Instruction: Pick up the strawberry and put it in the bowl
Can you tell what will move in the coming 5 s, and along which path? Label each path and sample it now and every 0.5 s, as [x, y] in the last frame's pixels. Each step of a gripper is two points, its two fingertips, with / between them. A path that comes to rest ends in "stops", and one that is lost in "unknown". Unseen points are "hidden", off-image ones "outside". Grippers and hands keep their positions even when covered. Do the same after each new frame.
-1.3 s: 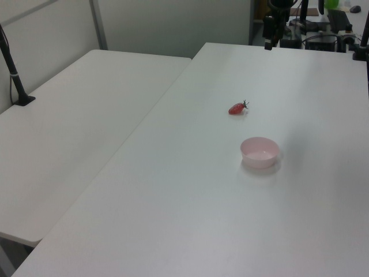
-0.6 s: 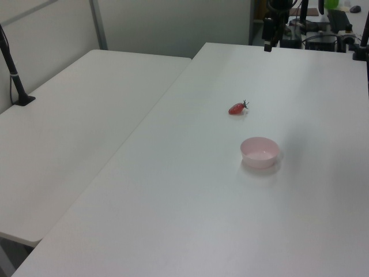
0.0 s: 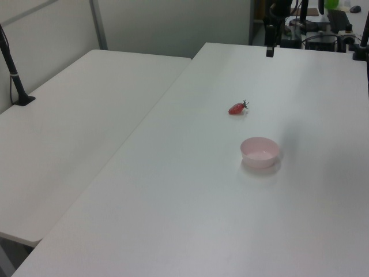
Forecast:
red strawberry: [238, 109] [238, 109] [238, 109] [238, 109] [238, 109] [237, 107] [236, 99] [245, 108] [258, 138] [263, 155] [260, 155]
robot gripper: [270, 56]/[278, 44] [253, 71]/[263, 58] [240, 93]/[249, 81] [235, 106]/[244, 94] [236, 113]/[242, 103] [235, 112]/[240, 105] [234, 104]/[238, 98] [244, 114]/[247, 106] [254, 136]/[256, 125] [258, 131]/[261, 117] [259, 90]/[268, 76]

